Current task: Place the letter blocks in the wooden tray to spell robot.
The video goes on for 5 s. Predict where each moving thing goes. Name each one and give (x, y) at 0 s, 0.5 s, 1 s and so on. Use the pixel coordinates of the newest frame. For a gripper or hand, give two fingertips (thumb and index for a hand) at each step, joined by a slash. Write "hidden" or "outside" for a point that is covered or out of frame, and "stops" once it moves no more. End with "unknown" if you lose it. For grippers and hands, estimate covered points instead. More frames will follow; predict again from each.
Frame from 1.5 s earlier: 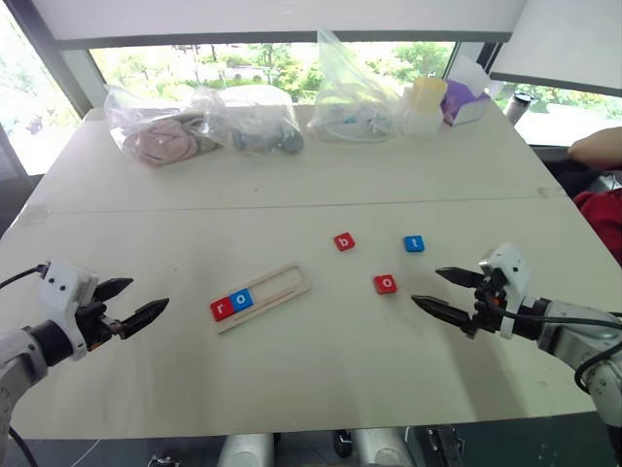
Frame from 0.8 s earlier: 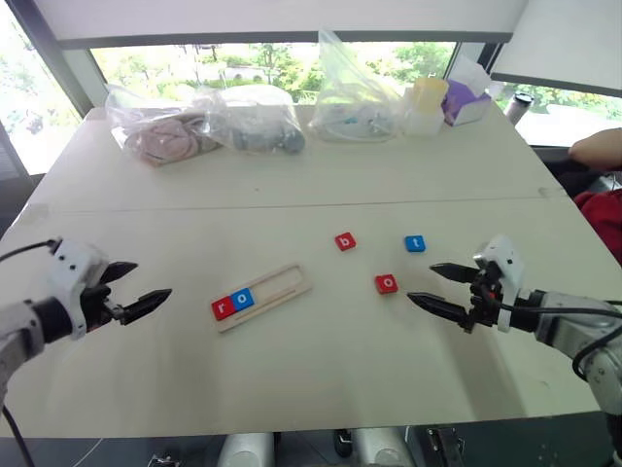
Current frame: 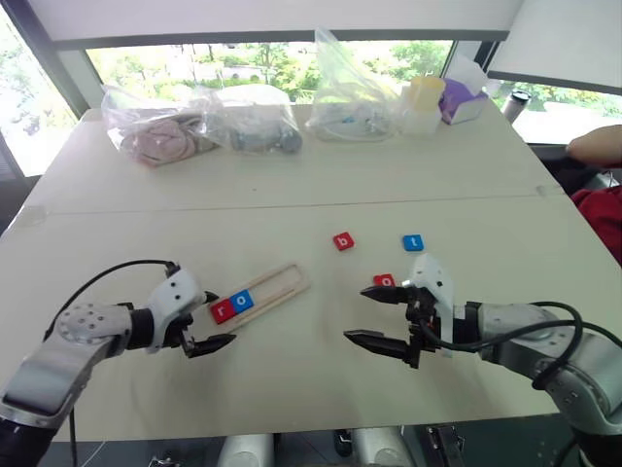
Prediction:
wooden tray: (259, 298) (272, 301) (284, 305) (289, 304) (286, 305) (284, 305) stops
red letter r block: (223, 311) (234, 307) (245, 304) (251, 302) (248, 302) (246, 302) stops
blue letter o block: (241, 301) (256, 301) (271, 301) (277, 301) (274, 301) (272, 301) stops
red letter b block: (343, 241) (343, 241) (343, 241) (343, 241) (342, 241) (341, 239) (344, 238) (435, 271) (414, 301) stops
blue letter t block: (413, 242) (413, 242) (413, 242) (413, 242) (412, 242) (408, 240) (405, 239) stops
left gripper: (220, 297)/(236, 336) (233, 292)/(241, 331) (247, 287)/(246, 327) (254, 281)/(251, 325) (195, 234)/(212, 272) (203, 236)/(230, 266) (212, 239)/(239, 268) (255, 242)/(277, 271) (266, 245)/(288, 275) (271, 261)/(289, 296) (277, 279)/(291, 322)
right gripper: (360, 292)/(343, 333) (367, 285)/(349, 323) (375, 278)/(356, 313) (375, 278)/(354, 312) (338, 224)/(310, 245) (336, 226)/(322, 239) (341, 228)/(334, 239) (431, 261)/(424, 274) (412, 289)/(404, 303) (414, 284)/(400, 308) (411, 283)/(407, 320)

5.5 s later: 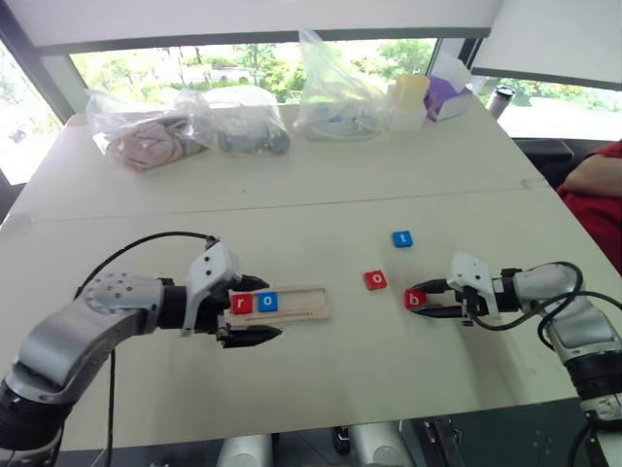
red letter b block: (415, 299) (346, 270) (308, 290) (291, 299) stops
red letter o block: (375, 280) (371, 279) hidden hidden (382, 282) (377, 280) (382, 278) (398, 282) (406, 285) stops
left gripper: (270, 285)/(283, 332) (214, 282)/(230, 323) (208, 288)/(225, 328) (208, 289)/(226, 328) (215, 284)/(233, 323) (258, 258)/(276, 298) (260, 257)/(278, 297) (269, 262)/(285, 301) (267, 262)/(280, 302) (260, 282)/(271, 326) (248, 285)/(261, 329)
right gripper: (411, 287)/(409, 310) (342, 259)/(339, 283) (305, 278)/(303, 301) (283, 279)/(284, 317) (328, 233)/(316, 272) (380, 263)/(352, 285) (380, 266)/(370, 280) (396, 271)/(388, 285) (427, 243)/(405, 253) (404, 263)/(397, 304) (398, 271)/(402, 301)

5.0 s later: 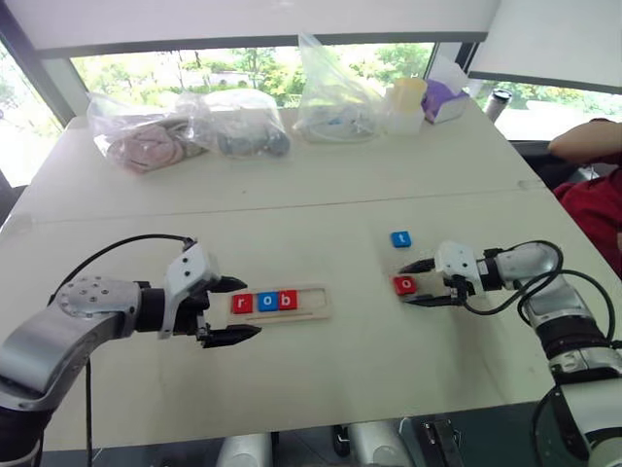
red letter o block: (404, 285) (367, 291) (326, 296) (310, 298) (312, 298) (305, 298) stops
blue letter t block: (400, 239) (401, 239) (405, 239) (406, 239) hidden (401, 239) (399, 247) (396, 272) (391, 286) stops
left gripper: (248, 285)/(261, 329) (239, 289)/(254, 331) (226, 292)/(243, 333) (227, 285)/(246, 325) (242, 264)/(262, 305) (266, 235)/(288, 275) (270, 242)/(289, 281) (271, 250)/(287, 290) (274, 253)/(289, 293) (276, 276)/(284, 324) (269, 292)/(272, 347)
right gripper: (398, 271)/(402, 301) (365, 280)/(367, 303) (324, 284)/(324, 308) (324, 264)/(316, 288) (365, 209)/(339, 234) (398, 225)/(377, 240) (395, 237)/(384, 251) (395, 262)/(385, 275) (393, 270)/(362, 285) (395, 269)/(374, 305) (395, 270)/(395, 311)

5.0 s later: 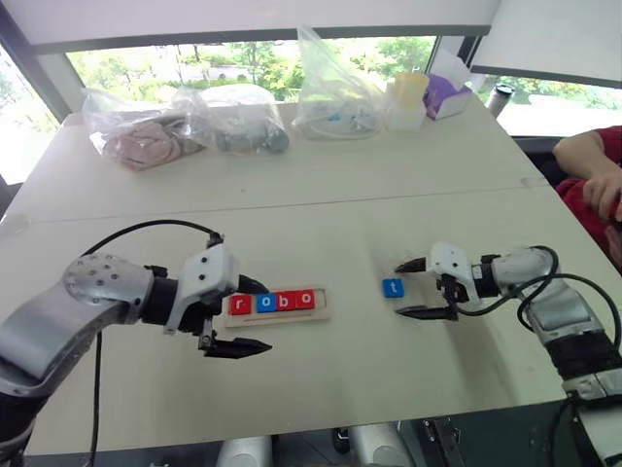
red letter r block: (240, 305) (235, 305) (245, 302) (242, 300) (239, 293) (237, 292) (233, 295) (230, 298) stops
blue letter o block: (266, 303) (261, 303) (271, 300) (267, 299) (264, 295) (260, 294) (256, 296) (251, 299) stops
red letter b block: (286, 301) (282, 301) (291, 299) (287, 298) (283, 296) (280, 295) (275, 297) (270, 298) stops
red letter o block: (304, 299) (300, 299) (310, 298) (306, 297) (302, 297) (298, 297) (293, 298) (289, 298) stops
blue letter t block: (393, 288) (365, 281) (334, 302) (329, 297) (325, 300) (320, 300) (314, 300) (309, 299) stops
left gripper: (269, 292)/(272, 347) (241, 306)/(248, 358) (236, 300)/(246, 349) (238, 300)/(249, 348) (242, 301)/(253, 349) (243, 302)/(255, 349) (243, 302)/(256, 349) (244, 302)/(257, 349) (244, 302)/(258, 348) (245, 301)/(259, 347) (244, 299)/(259, 342)
right gripper: (395, 270)/(395, 311) (366, 270)/(365, 293) (333, 291)/(339, 313) (328, 285)/(332, 307) (325, 289)/(329, 311) (320, 288)/(323, 314) (312, 283)/(314, 317) (305, 278)/(305, 320) (304, 273)/(303, 317) (307, 265)/(306, 309) (310, 258)/(308, 303)
human hand: (619, 199)/(617, 219) (620, 177)/(613, 190) (620, 159)/(618, 166) outside outside outside outside outside outside outside outside

